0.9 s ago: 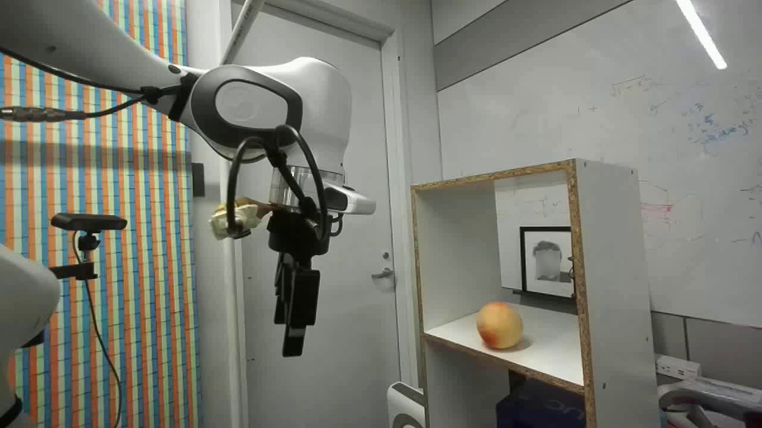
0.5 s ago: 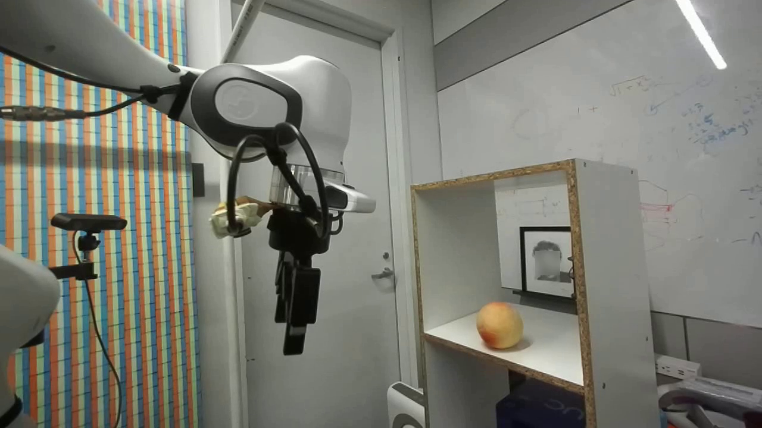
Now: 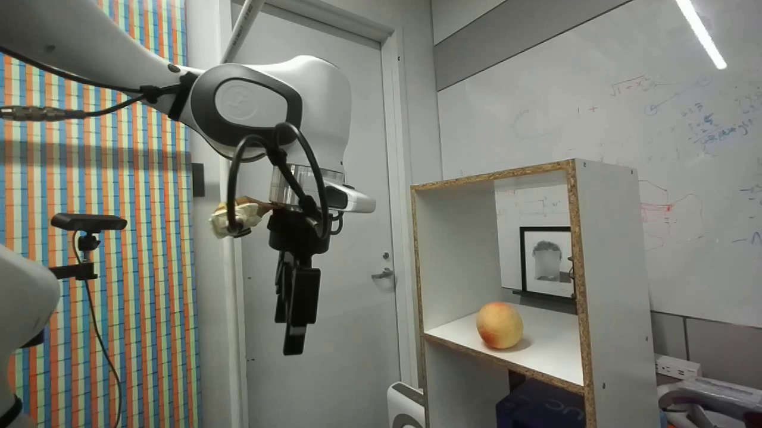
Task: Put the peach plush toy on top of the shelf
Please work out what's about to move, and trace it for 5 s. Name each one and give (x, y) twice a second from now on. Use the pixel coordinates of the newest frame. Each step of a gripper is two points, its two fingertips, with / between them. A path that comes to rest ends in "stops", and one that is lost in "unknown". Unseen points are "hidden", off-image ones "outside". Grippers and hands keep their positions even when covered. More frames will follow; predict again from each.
peach plush toy: (500, 326) (500, 326) (500, 326) (500, 326) (502, 326) (503, 327) (507, 337) (471, 292) (461, 151) (474, 121) (493, 140)
black robot gripper: (293, 352)/(281, 321) (311, 349)/(296, 319) (395, 334)/(369, 306) (457, 321)/(425, 297) (488, 332)/(455, 307) (519, 343)/(486, 317) (531, 357)/(496, 331) (496, 317)/(465, 293) (483, 172)/(453, 157) (491, 136)/(464, 125) (505, 147)/(482, 140)

